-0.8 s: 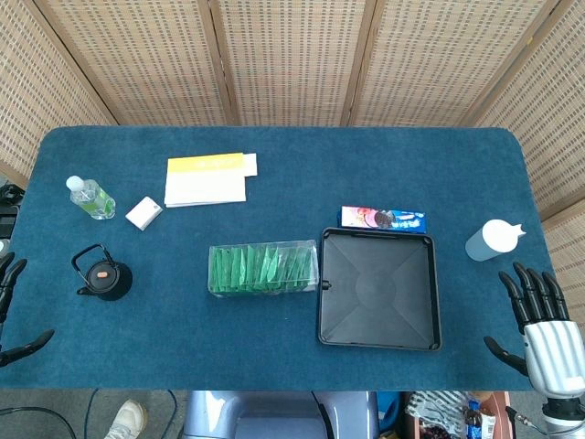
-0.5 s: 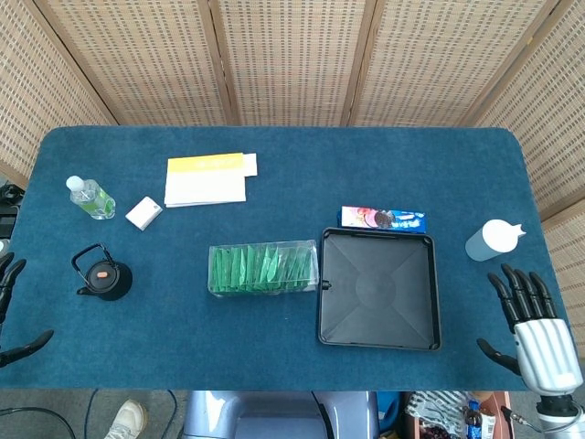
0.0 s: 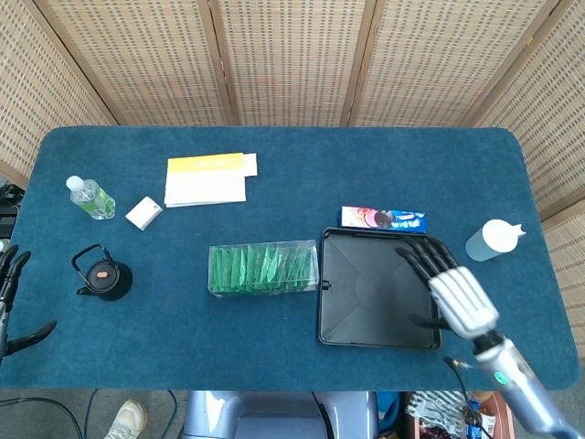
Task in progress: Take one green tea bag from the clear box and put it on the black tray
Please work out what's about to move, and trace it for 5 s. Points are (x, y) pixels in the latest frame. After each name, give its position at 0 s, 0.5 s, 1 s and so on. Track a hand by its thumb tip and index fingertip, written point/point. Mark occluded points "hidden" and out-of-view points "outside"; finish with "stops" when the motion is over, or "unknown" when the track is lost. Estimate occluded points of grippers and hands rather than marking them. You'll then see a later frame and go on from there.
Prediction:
clear plastic box with hinged lid: (263, 268) (263, 268) (263, 268) (263, 268) (261, 266) (258, 263) (261, 251) (263, 243) stops
left robot hand: (56, 322)/(29, 252) (51, 312)/(23, 243) (47, 308)/(16, 240) (46, 308)/(14, 239) (43, 308)/(7, 239) (40, 307)/(3, 240) (39, 306)/(2, 239) (40, 305)/(2, 239) (41, 305)/(3, 238) (43, 305)/(5, 237) (44, 306)/(9, 237)
right robot hand: (410, 317)/(397, 250) (320, 295)/(286, 240) (295, 293)/(263, 244) (288, 291)/(259, 243) (283, 284)/(256, 243) (277, 253)/(254, 221) (284, 219)/(270, 190) (279, 218)/(267, 200) (268, 250)/(255, 236) (274, 260)/(262, 248) (276, 261)/(265, 250)

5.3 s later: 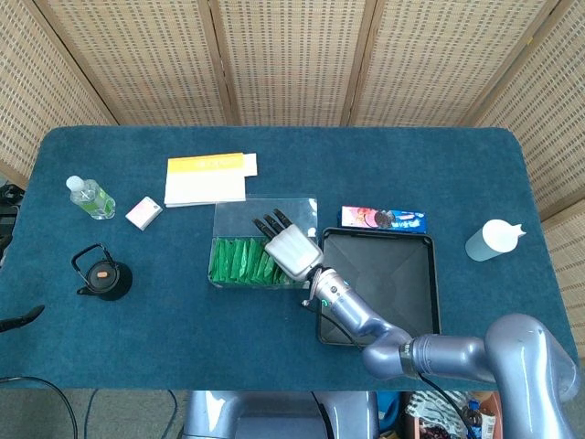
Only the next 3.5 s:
green tea bag: (278, 262) (278, 262) (278, 261) (278, 260) (276, 255) (281, 246) (337, 253) (353, 278)
green tea bag: (283, 262) (283, 262) (283, 262) (283, 261) (281, 257) (284, 249) (341, 257) (374, 288)
left robot hand: (44, 306)/(11, 237) (43, 306)/(10, 236) (43, 305)/(10, 236) (44, 305)/(12, 236) (45, 306)/(14, 236) (47, 308)/(17, 238) (51, 311)/(23, 240) (55, 312)/(29, 242)
right robot hand: (278, 262)/(266, 252) (280, 262)/(269, 252) (283, 260)/(274, 252) (284, 257)/(277, 250) (285, 251)/(278, 244) (292, 241)/(284, 233) (358, 250)/(351, 242) (394, 285)/(372, 255)

